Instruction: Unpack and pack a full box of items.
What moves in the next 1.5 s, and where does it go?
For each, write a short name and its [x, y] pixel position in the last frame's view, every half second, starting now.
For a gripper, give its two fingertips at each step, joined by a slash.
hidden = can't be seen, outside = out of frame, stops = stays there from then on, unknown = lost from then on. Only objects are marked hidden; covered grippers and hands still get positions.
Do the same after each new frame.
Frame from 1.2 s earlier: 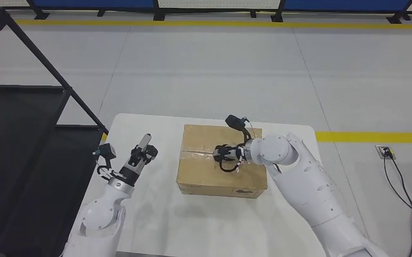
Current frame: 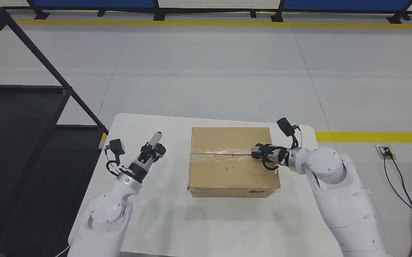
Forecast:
robot's left gripper: [160, 146]/[159, 133] [159, 145]/[159, 131] [155, 144]/[153, 130] [149, 142]/[145, 128]
robot's right gripper: [251, 148]/[251, 149] [266, 150]/[266, 150] [288, 149]/[288, 149] [294, 142]/[298, 158]

